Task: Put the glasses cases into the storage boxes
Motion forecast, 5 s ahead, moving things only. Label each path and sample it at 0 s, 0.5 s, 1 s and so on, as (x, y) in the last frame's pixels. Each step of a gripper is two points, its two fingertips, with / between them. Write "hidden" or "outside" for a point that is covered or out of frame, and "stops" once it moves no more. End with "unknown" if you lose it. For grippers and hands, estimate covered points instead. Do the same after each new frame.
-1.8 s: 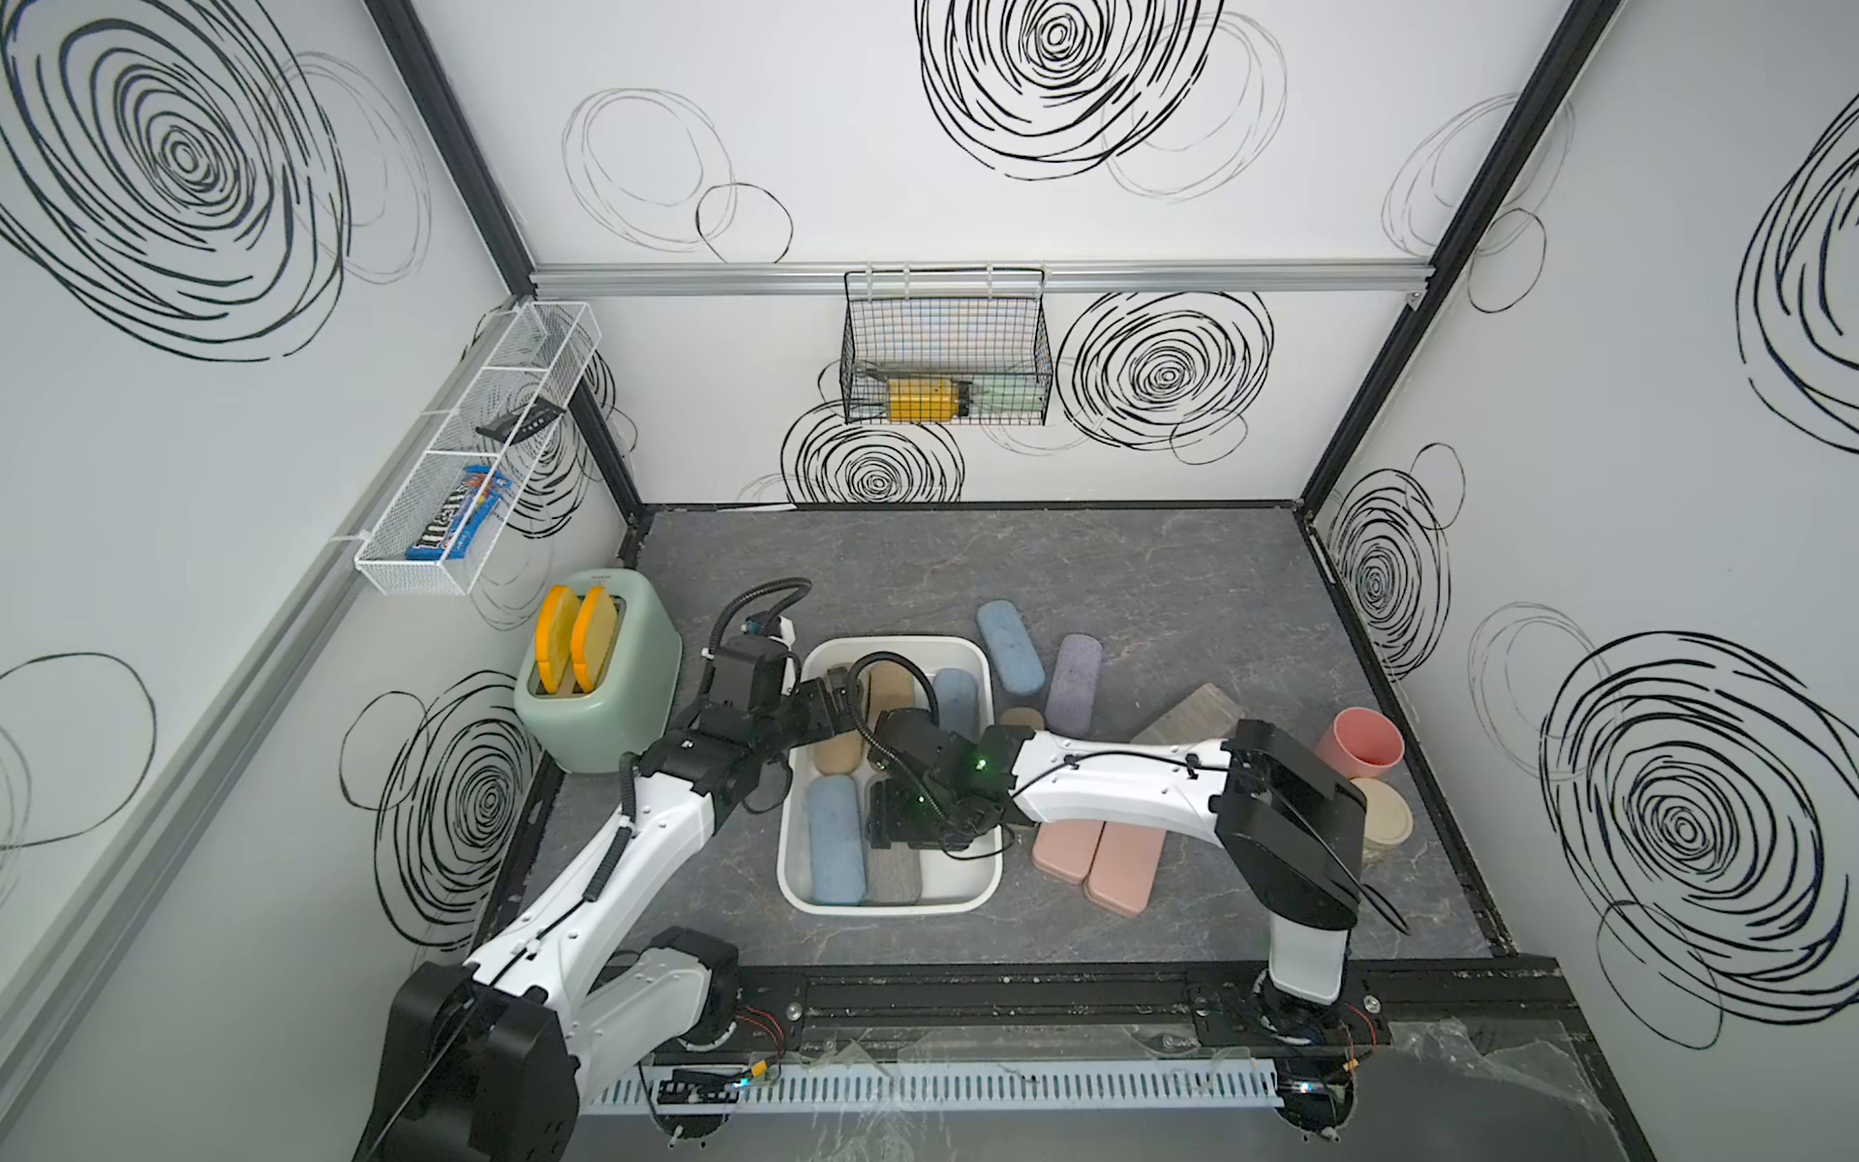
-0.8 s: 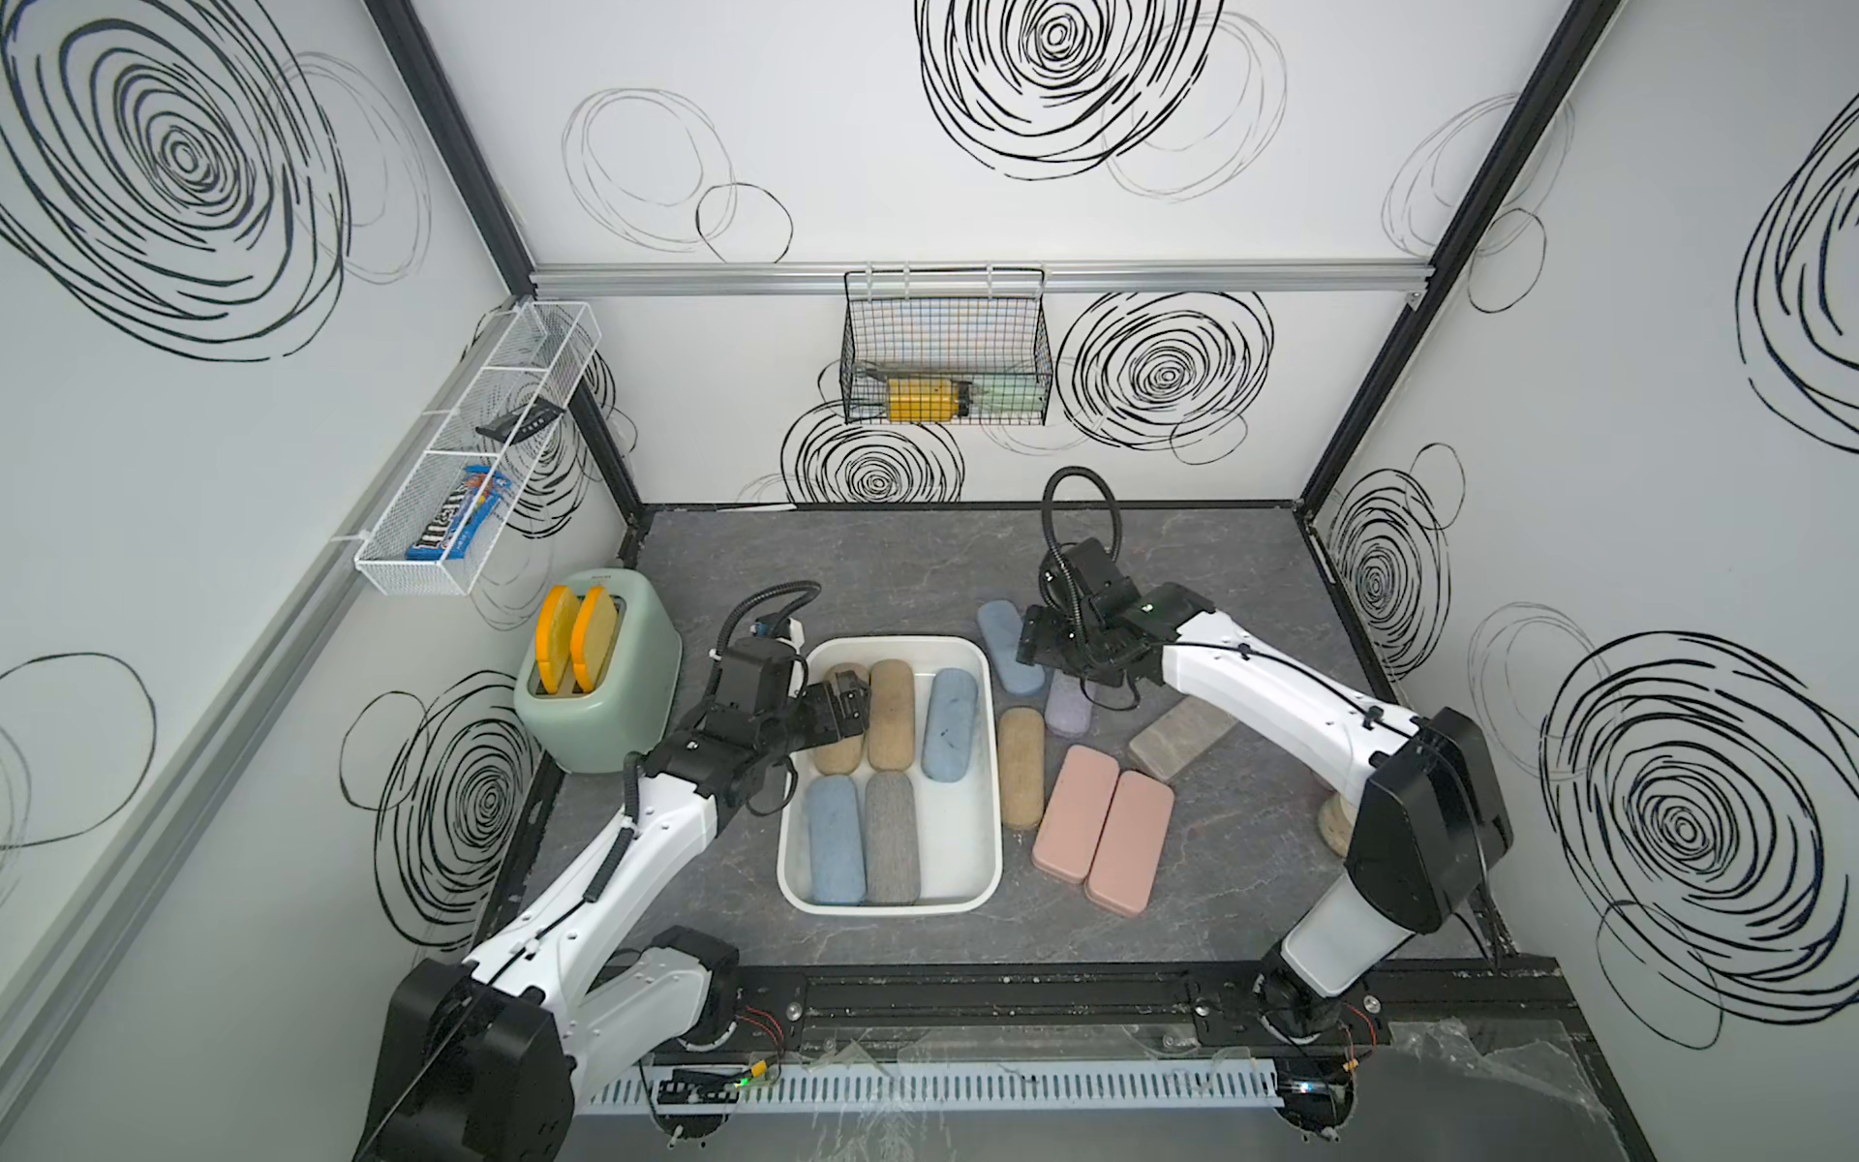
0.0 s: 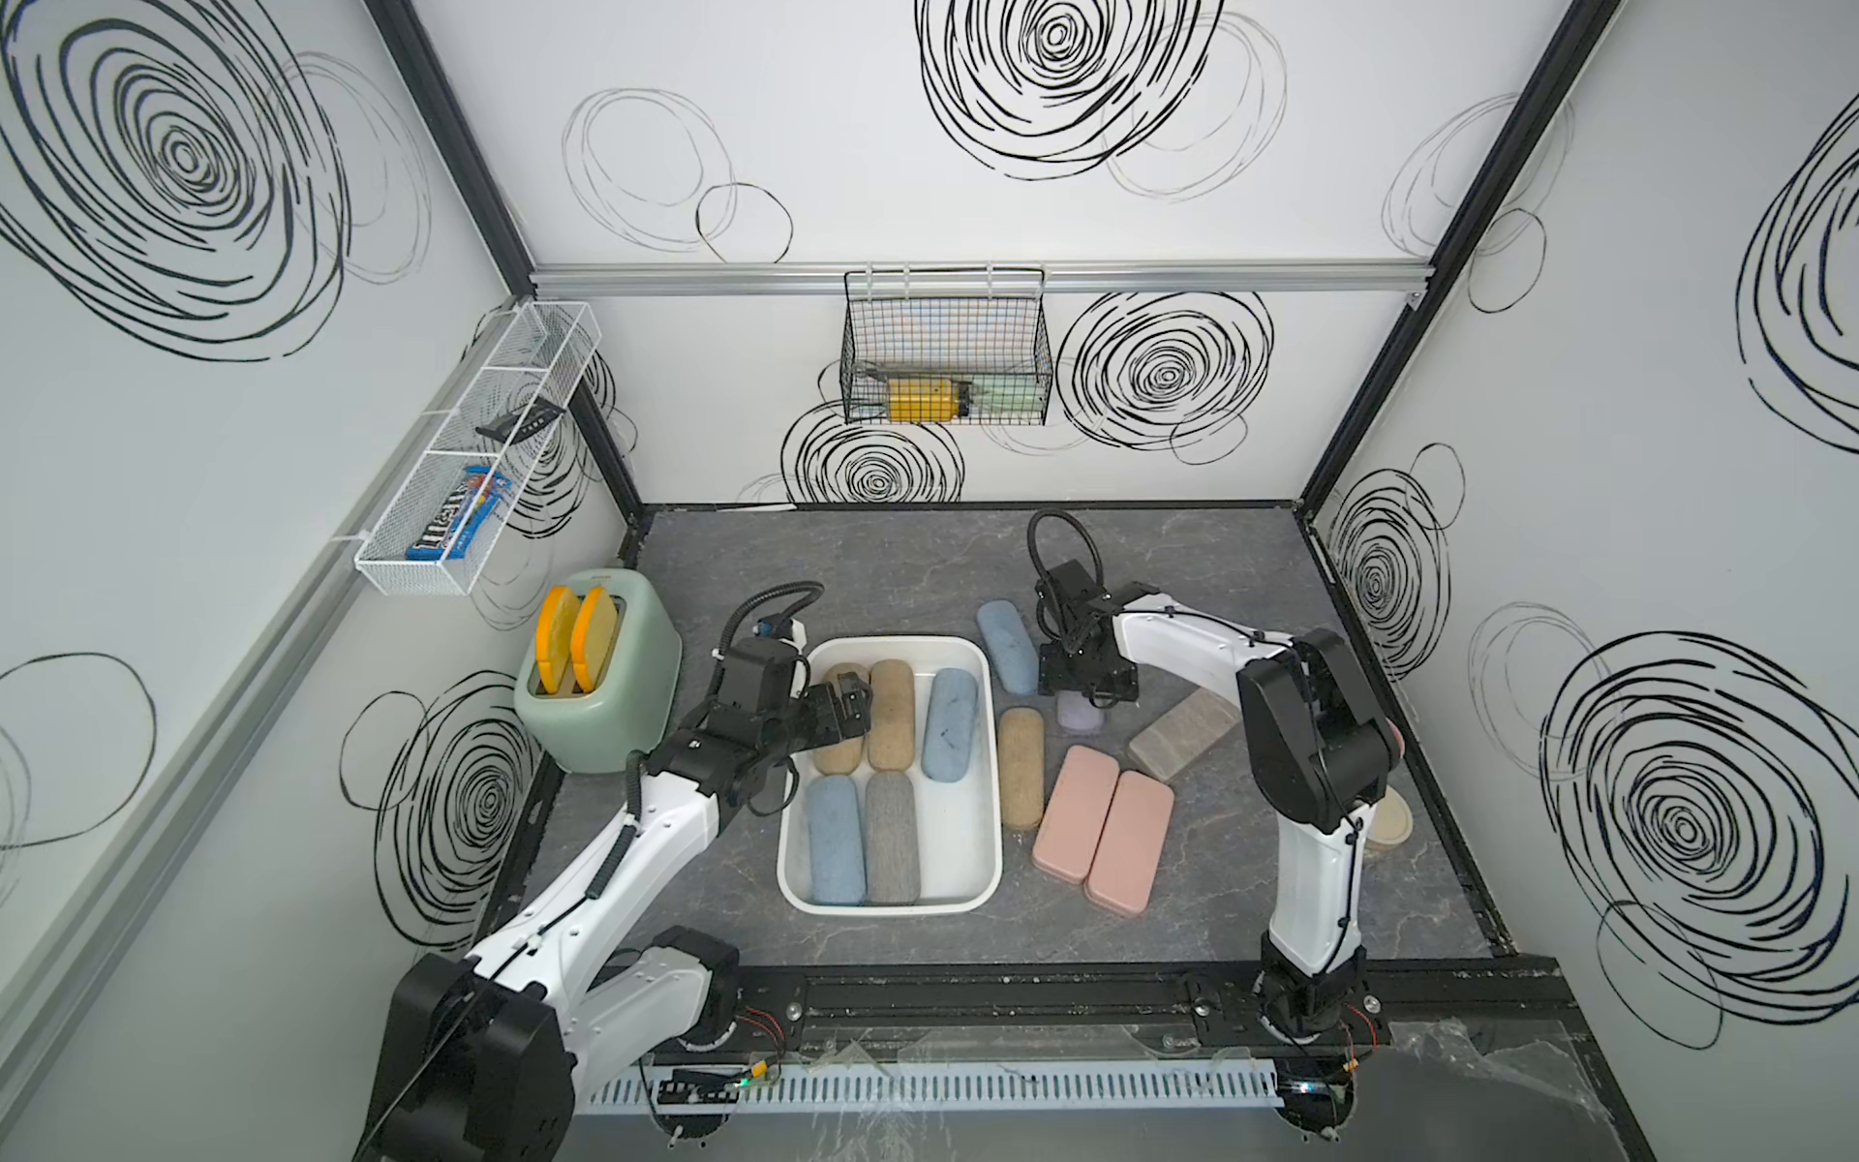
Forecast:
purple glasses case: (1078, 683) (1085, 685) (1068, 672) (1021, 698) (976, 773) (959, 803) (949, 818) (938, 834) stops
right gripper: (1049, 686)/(1110, 694) (1058, 690)/(1112, 694) (1039, 675)/(1094, 680) (992, 711)/(1047, 714) (947, 776)/(1004, 781) (930, 799)/(989, 805) (920, 811)/(980, 817) (909, 822)/(970, 828) (901, 816)/(968, 822) (928, 789)/(995, 799) (1081, 726)/(1150, 757)

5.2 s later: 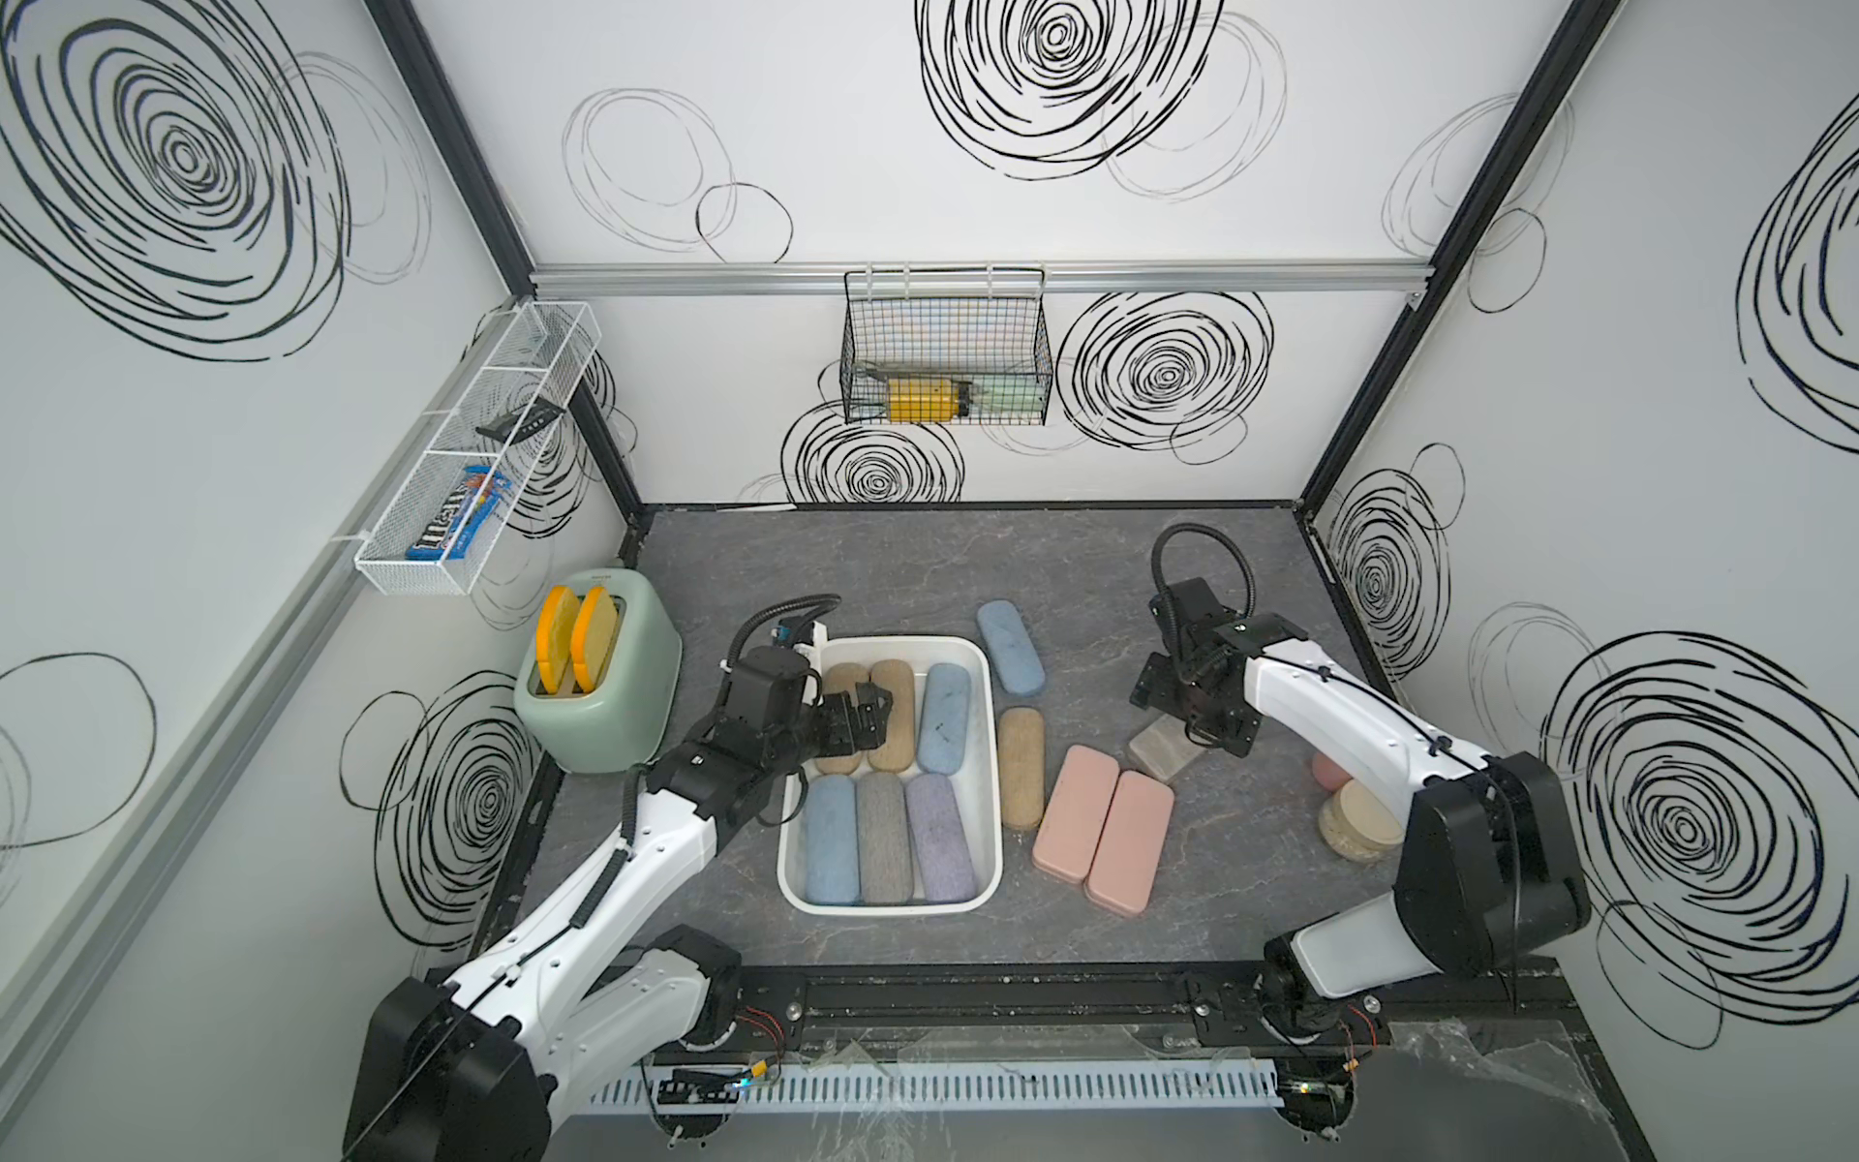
grey-beige rectangular glasses case: (1185, 729) (1183, 729) (1183, 730) (1187, 733) (1134, 707) (995, 685) (878, 727) (863, 718) stops
left gripper: (880, 691)/(883, 741) (875, 693)/(878, 741) (869, 694)/(872, 742) (866, 694)/(869, 744) (857, 691)/(863, 739) (834, 684)/(843, 729) (809, 680)/(819, 723) stops
right gripper: (1142, 700)/(1211, 741) (1143, 706)/(1211, 747) (1147, 714)/(1210, 752) (1154, 719)/(1211, 752) (1103, 704)/(1160, 727) (966, 699)/(1025, 705) (849, 737)/(910, 738) (834, 722)/(895, 725) (829, 718)/(892, 720) stops

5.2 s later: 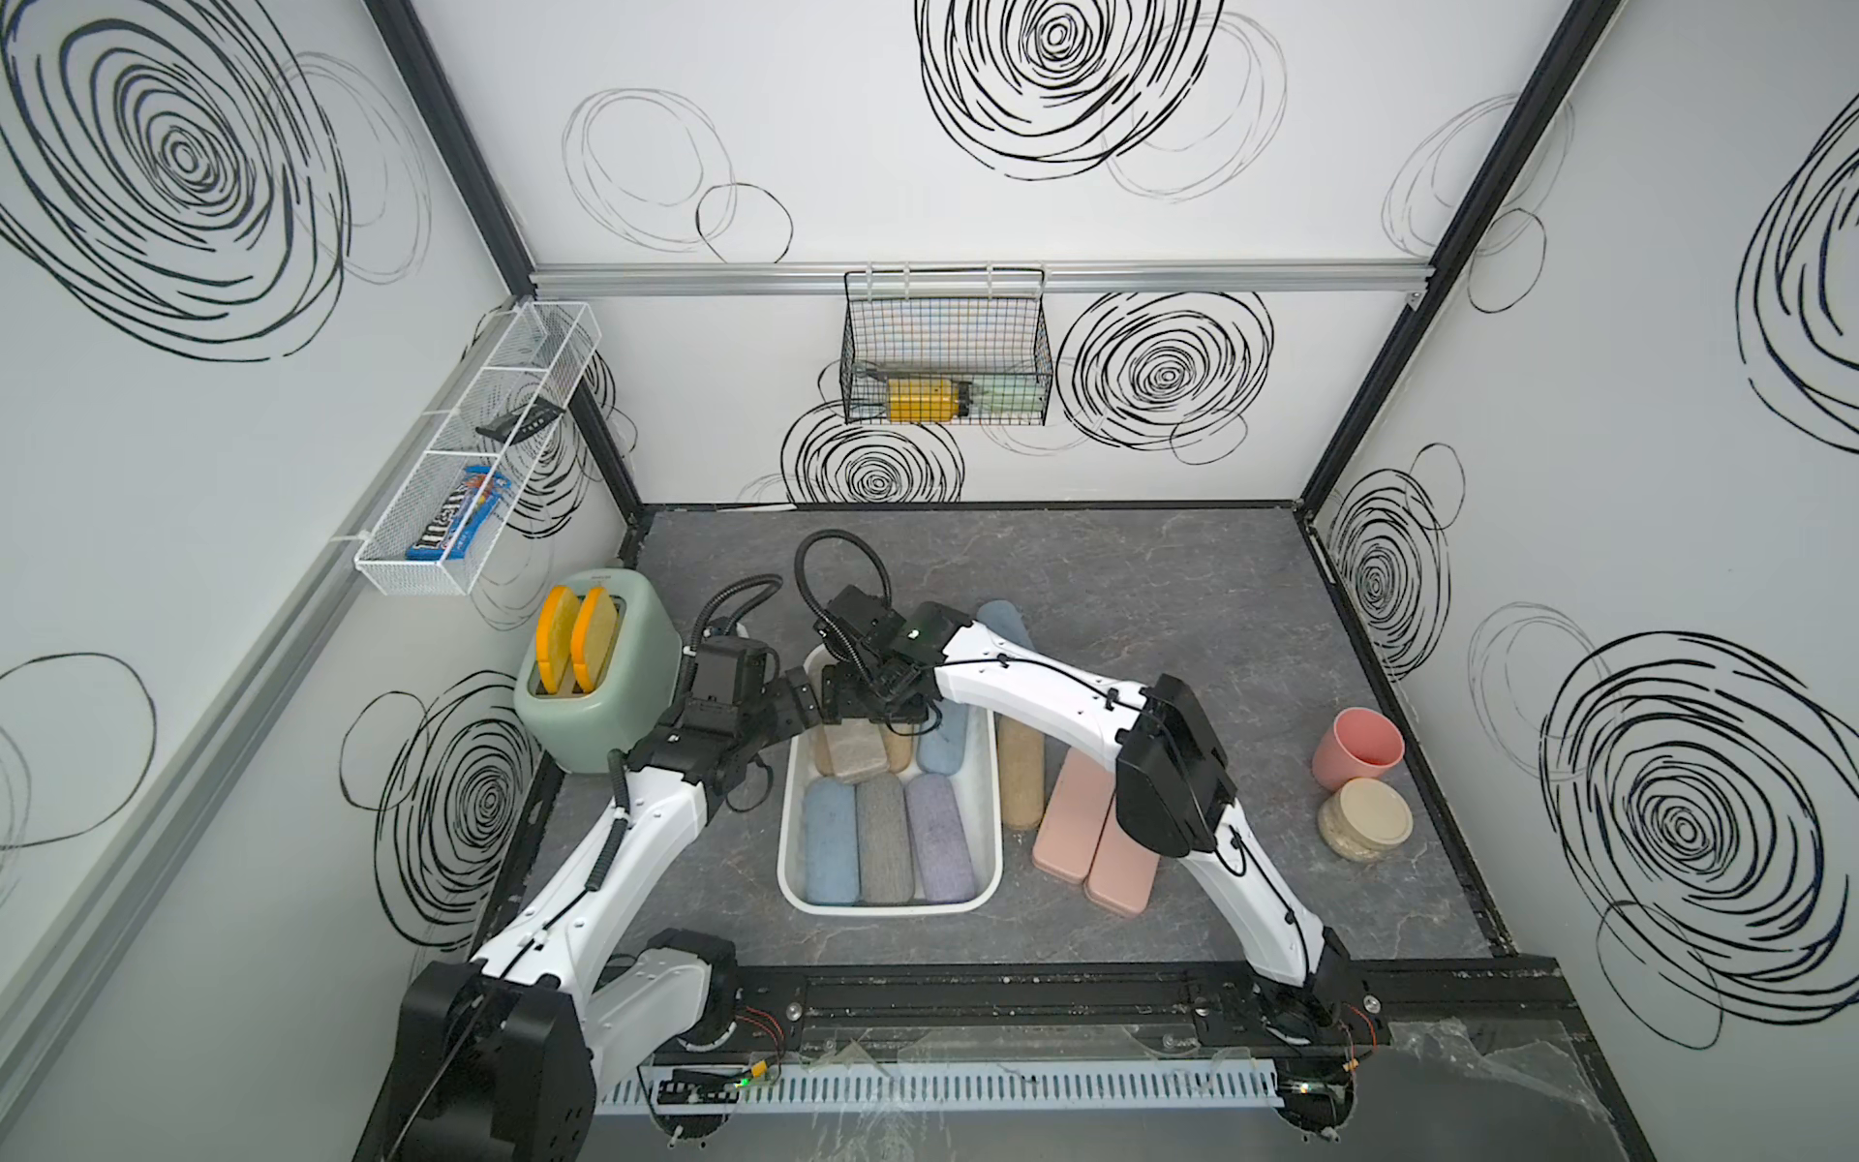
left gripper: (805, 680)/(816, 723) (805, 680)/(816, 723) (808, 680)/(819, 723) (812, 680)/(824, 723) (893, 646)/(898, 696) (1068, 639)/(1067, 677) (1083, 623)/(1078, 655) (1065, 597)/(1057, 629) (1040, 571)/(1025, 602) (1046, 594)/(1007, 607) (1068, 627)/(1013, 625)
right gripper: (822, 709)/(889, 715) (854, 793)/(912, 790) (854, 787)/(909, 781) (852, 776)/(909, 772) (961, 693)/(991, 724) (1123, 676)/(1151, 702) (1158, 705)/(1190, 723) (1160, 713)/(1192, 732) (1164, 716)/(1195, 736) (1172, 721)/(1202, 741) (1178, 723)/(1207, 744)

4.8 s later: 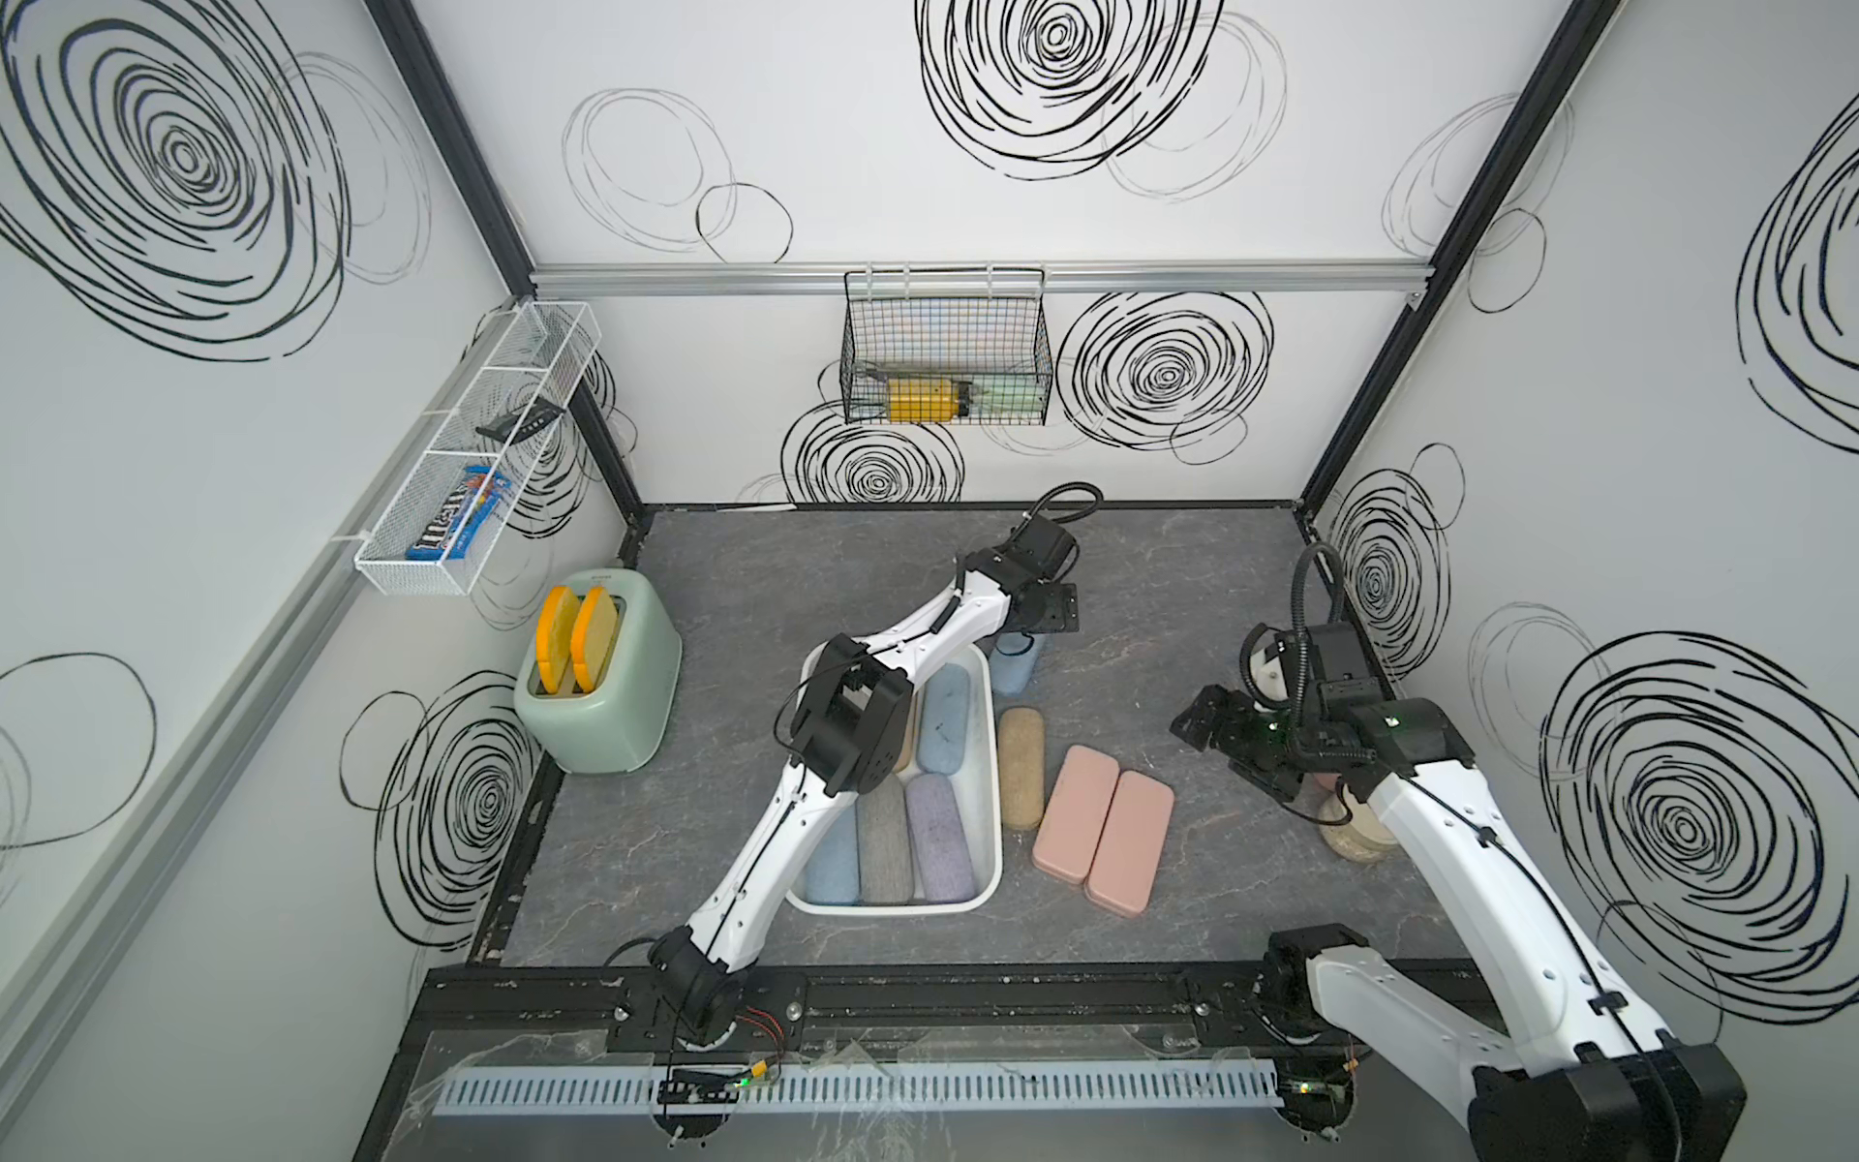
blue glasses case: (1017, 648) (1022, 659) (1033, 670) (1057, 676) (1023, 668) (937, 673) (914, 706) stops
left gripper: (1063, 616)/(1011, 616) (1075, 645)/(1017, 639) (1072, 667)/(1017, 655) (1091, 668)/(1036, 660) (1053, 654)/(999, 653) (963, 654)/(911, 659) (941, 686)/(888, 688) (937, 685)/(883, 688) (940, 683)/(883, 688) (935, 683)/(880, 686) (906, 641)/(888, 679)
right gripper: (1176, 723)/(1205, 744) (1179, 723)/(1208, 744) (1182, 726)/(1211, 746) (1186, 726)/(1215, 747) (1187, 723)/(1216, 744) (1169, 716)/(1198, 740) (1144, 715)/(1173, 738) (1141, 716)/(1171, 739) (1131, 718)/(1161, 742) (1107, 723)/(1142, 749) (1031, 754)/(1090, 777)

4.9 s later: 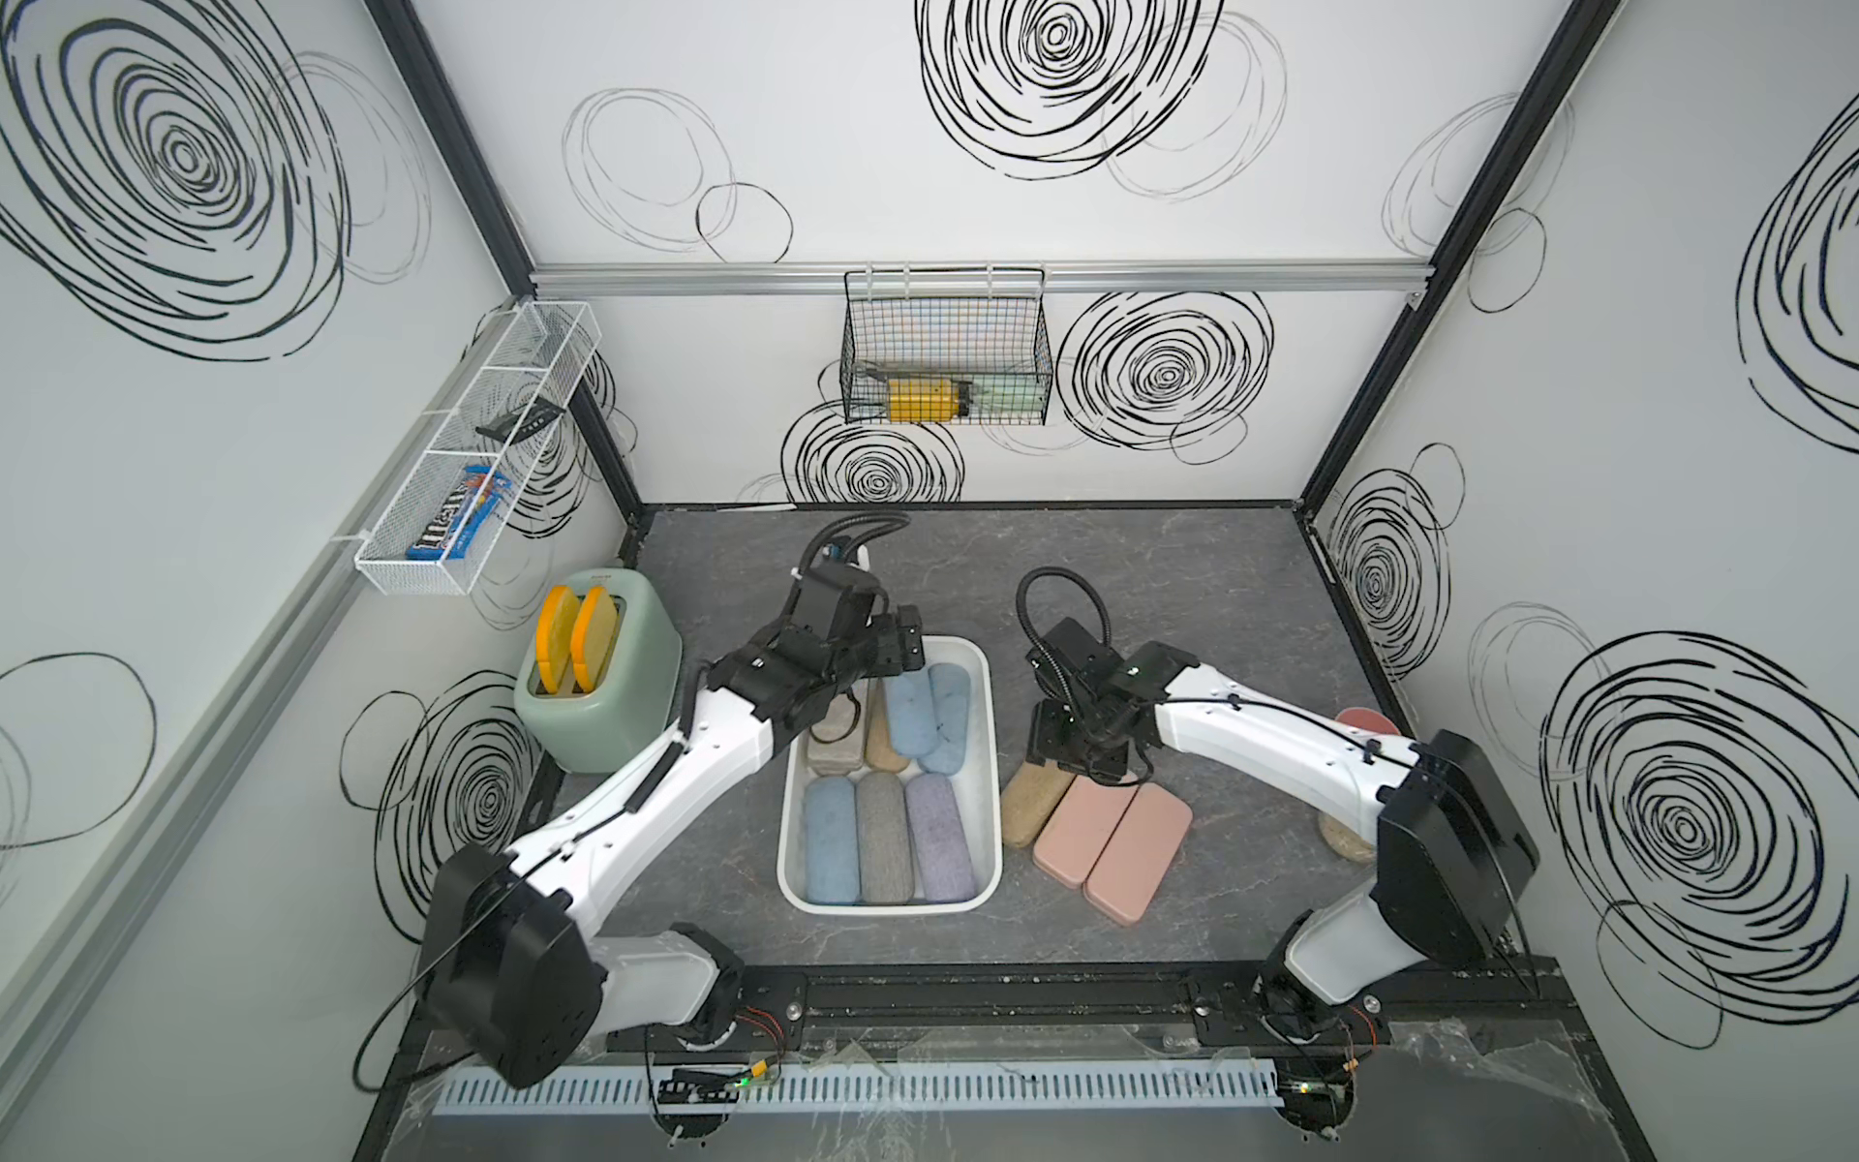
tan glasses case: (1040, 790) (1040, 790) (1040, 790) (1038, 789) (1034, 787) (1031, 787) (1037, 755) (982, 708) (960, 712) stops
left gripper: (918, 633)/(895, 668) (857, 671)/(863, 720) (851, 671)/(860, 720) (851, 671)/(860, 720) (851, 671)/(860, 720) (848, 671)/(857, 720) (848, 671)/(857, 720) (850, 676)/(859, 725) (849, 686)/(857, 732) (852, 686)/(861, 733) (888, 698)/(892, 746)
right gripper: (1034, 752)/(1092, 776) (1019, 758)/(1083, 784) (1014, 752)/(1081, 781) (1014, 748)/(1078, 774) (1014, 741)/(1075, 762) (1014, 749)/(1069, 761) (1011, 720)/(1066, 726) (953, 675)/(1008, 676) (928, 687)/(984, 684) (922, 676)/(983, 674) (963, 674)/(1020, 683)

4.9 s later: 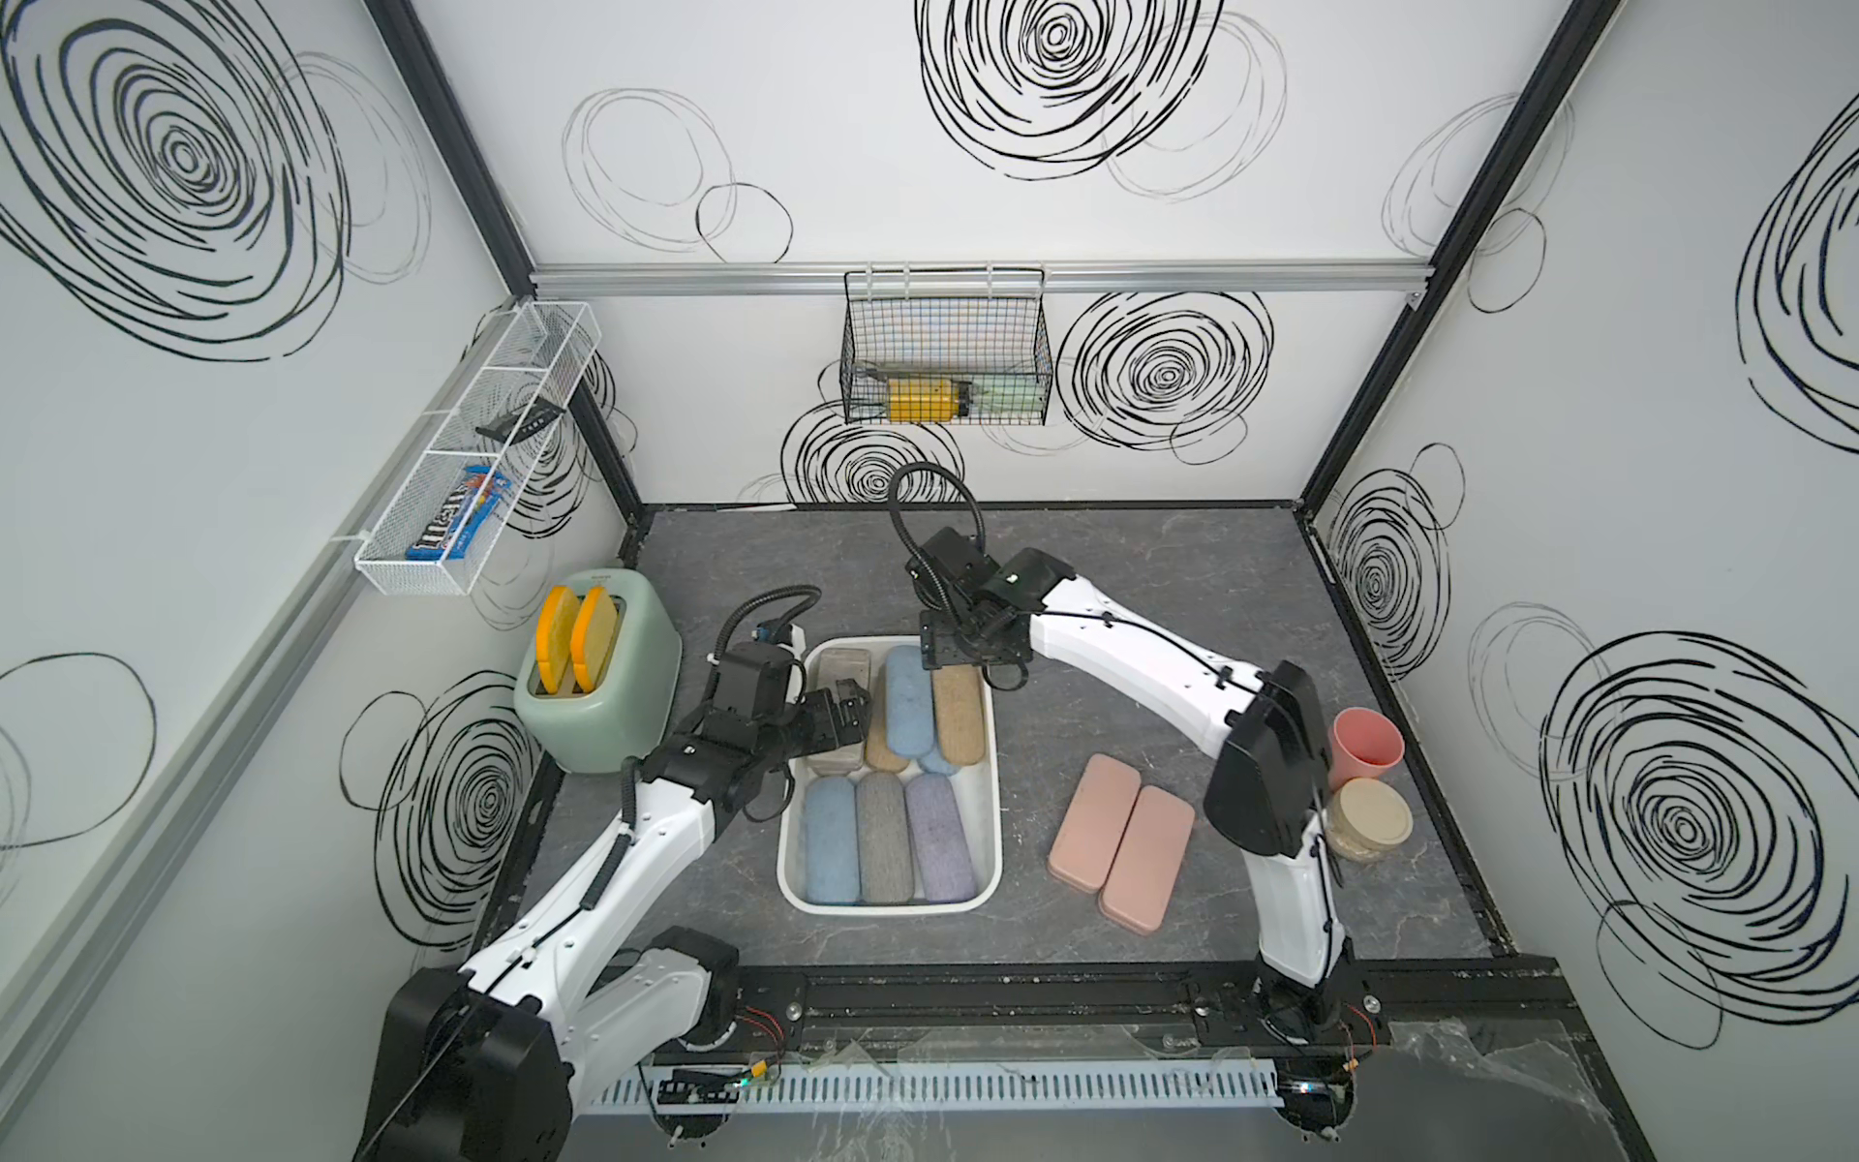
pink glasses case: (1095, 822) (1095, 822) (1095, 822) (1098, 824) (1101, 825) (1092, 808) (1065, 739) (917, 754) (852, 807) (847, 829) (845, 831)
left gripper: (857, 688)/(866, 735) (1011, 735)/(996, 790) (1133, 796)/(1110, 848) (1130, 827)/(1096, 838) (1127, 858)/(1082, 829) (1116, 837)/(1071, 807) (1088, 768)/(1037, 746) (942, 775)/(888, 765) (882, 818)/(823, 815) (880, 833)/(818, 830) (878, 832)/(814, 829)
right gripper: (927, 659)/(988, 662) (1107, 732)/(1150, 764) (1223, 761)/(1258, 787) (1224, 764)/(1259, 790) (1226, 767)/(1260, 793) (1226, 767)/(1261, 793) (1226, 767)/(1261, 793) (1181, 775)/(1222, 804) (1158, 773)/(1203, 804) stops

